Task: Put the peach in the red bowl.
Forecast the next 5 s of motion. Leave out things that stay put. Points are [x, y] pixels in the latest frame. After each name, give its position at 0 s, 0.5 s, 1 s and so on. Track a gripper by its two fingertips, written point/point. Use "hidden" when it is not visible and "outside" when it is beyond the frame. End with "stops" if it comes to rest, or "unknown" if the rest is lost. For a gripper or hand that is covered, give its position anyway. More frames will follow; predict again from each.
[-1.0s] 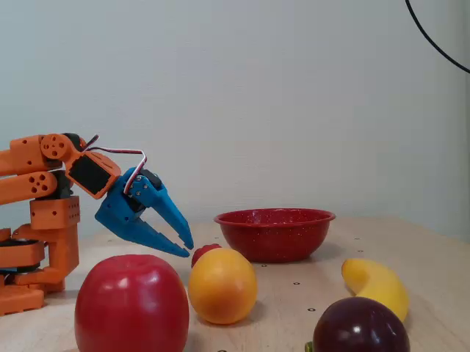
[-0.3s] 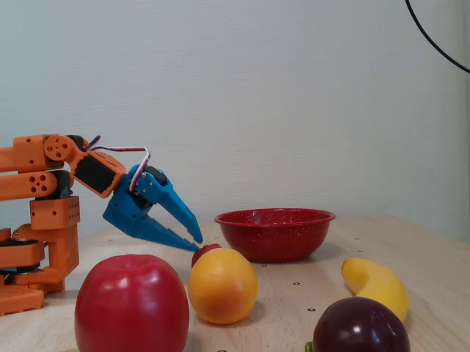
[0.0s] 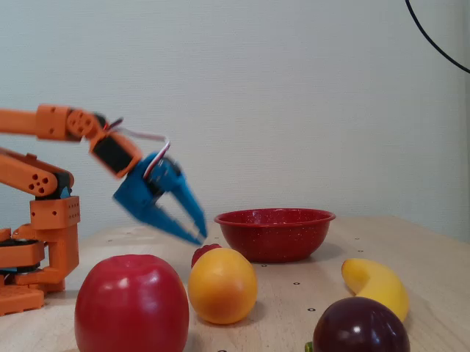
blue gripper: [201, 243]/[205, 235] [184, 218]/[191, 213] [182, 191]/[226, 186] [159, 225]/[272, 197] [156, 257]/[279, 228] [162, 285]/[286, 261] [175, 305]/[296, 281] [186, 315]/[303, 288] [189, 316]/[307, 288] [191, 317]/[306, 290] [192, 318]/[300, 296]

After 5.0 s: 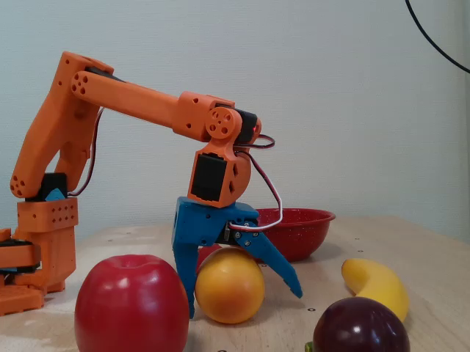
yellow-orange peach: [230, 285] [231, 285] [236, 285] [246, 224] [257, 164] [265, 122] [264, 154] [249, 186] [293, 228] [297, 228] [289, 230]
blue gripper: [192, 318]/[300, 296] [193, 315]/[284, 306] [197, 304]/[280, 298] [213, 248]/[289, 230] [230, 191]/[299, 163] [244, 151]/[304, 115] [249, 179]/[291, 145] [235, 208]/[272, 180] [233, 215]/[269, 186] [241, 197]/[245, 191] [219, 218]/[223, 211]

